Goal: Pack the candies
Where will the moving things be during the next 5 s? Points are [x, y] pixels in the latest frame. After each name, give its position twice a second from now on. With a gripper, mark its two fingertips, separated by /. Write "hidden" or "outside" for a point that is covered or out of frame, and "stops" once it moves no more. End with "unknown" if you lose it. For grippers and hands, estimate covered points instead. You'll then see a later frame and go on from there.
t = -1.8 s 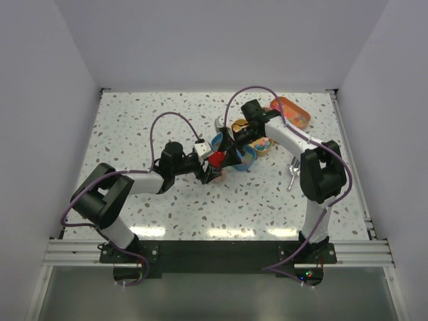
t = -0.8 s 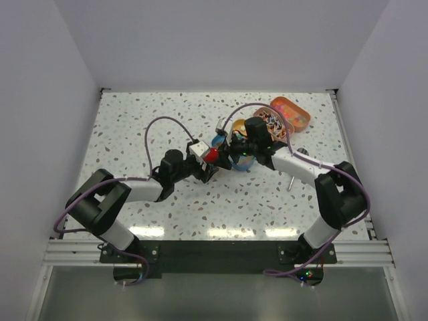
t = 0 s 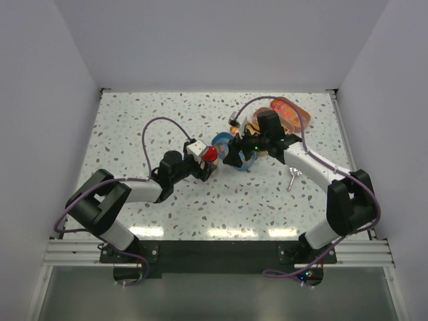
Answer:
robot's left gripper: [203, 154]/[216, 166] [206, 155]/[218, 167] [206, 155]/[218, 167] [205, 154]/[217, 165] [205, 153]/[217, 165] [209, 153]/[217, 168] [214, 156]/[219, 171] [214, 155]/[220, 171] [210, 153]/[219, 167] [203, 152]/[214, 164] [198, 152]/[211, 164]
robot's right gripper: [223, 162]/[230, 149] [209, 144]/[214, 138] [209, 152]/[213, 147] [218, 154]/[218, 154] [226, 166]/[232, 155] [225, 162]/[221, 144] [222, 164]/[217, 147] [219, 163]/[216, 151] [215, 162]/[215, 150] [206, 159]/[211, 148] [200, 159]/[209, 148]

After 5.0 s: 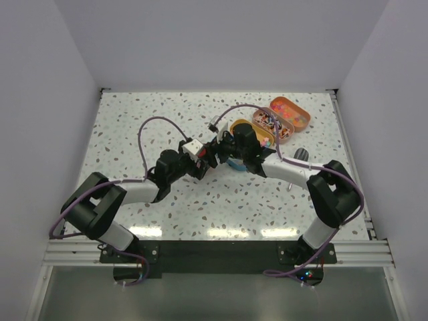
red jar lid: [203, 152] [209, 157] [217, 158] [218, 160] [218, 161] [218, 161] [215, 157] [210, 154] [201, 153] stops
clear jar of candies: [203, 163] [210, 167] [217, 169] [218, 171] [218, 172] [218, 172] [215, 168] [210, 164] [202, 163] stops
robot's left gripper: [198, 152]/[211, 164] [206, 157]/[217, 170] [213, 157]/[221, 173] [215, 159]/[221, 174] [216, 159]/[222, 175] [216, 160]/[222, 176] [212, 157]/[220, 172] [204, 153]/[214, 166] [191, 148]/[207, 163] [178, 151]/[198, 163] [120, 143]/[149, 142]
robot's right gripper: [200, 159]/[210, 148] [213, 166]/[220, 149] [221, 163]/[219, 144] [223, 169]/[219, 152] [222, 166]/[219, 155] [222, 168]/[223, 157] [217, 165]/[221, 155] [223, 174]/[234, 157] [243, 165]/[262, 151] [266, 156]/[291, 149] [304, 153]/[334, 155]

